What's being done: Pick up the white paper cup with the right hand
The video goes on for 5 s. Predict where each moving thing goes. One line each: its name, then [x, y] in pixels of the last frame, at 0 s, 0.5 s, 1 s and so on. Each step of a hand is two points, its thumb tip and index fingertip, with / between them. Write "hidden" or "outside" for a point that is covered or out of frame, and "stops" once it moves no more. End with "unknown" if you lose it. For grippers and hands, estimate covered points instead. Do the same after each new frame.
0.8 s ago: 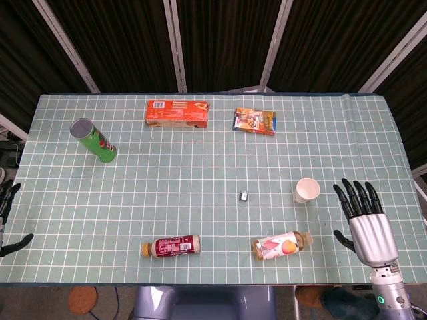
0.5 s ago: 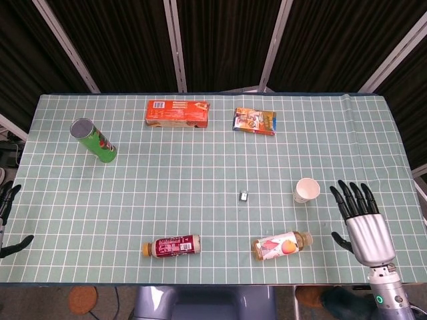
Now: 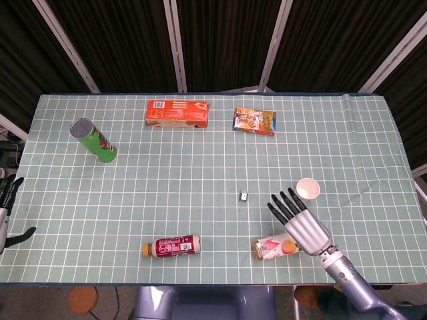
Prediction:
white paper cup: [306, 191] [306, 191] [308, 190] [306, 189] [287, 191] [278, 195] [282, 203] [287, 209] [287, 205] [287, 203] [284, 202]
left robot hand: [35, 229]/[23, 179] [39, 226]/[28, 177] [40, 225]/[30, 177] [41, 226]/[31, 177] [41, 227]/[32, 178] [43, 228]/[34, 179] stops
right robot hand: [288, 230]/[268, 204] [312, 212]/[275, 192] [325, 204]/[286, 186] [314, 200]/[286, 185] [291, 200]/[275, 182] [284, 209]/[269, 178] [288, 215]/[266, 184] [289, 220]/[260, 198] [295, 216]/[258, 197] [298, 213]/[258, 195] [290, 212]/[258, 193]

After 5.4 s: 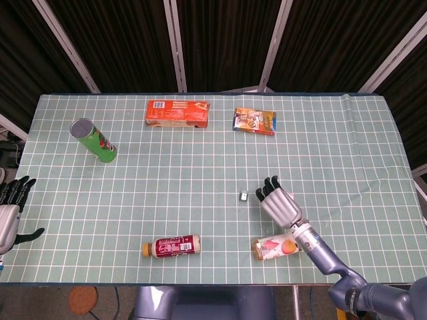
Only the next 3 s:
white paper cup: [281, 201] [258, 192] [239, 186] [241, 185] [245, 194] stops
right robot hand: [284, 211]/[258, 191] [258, 203]/[245, 179] [238, 198]/[230, 170] [240, 197]/[233, 169] [244, 205]/[233, 168] [273, 207]/[264, 166] [312, 209]/[307, 164]

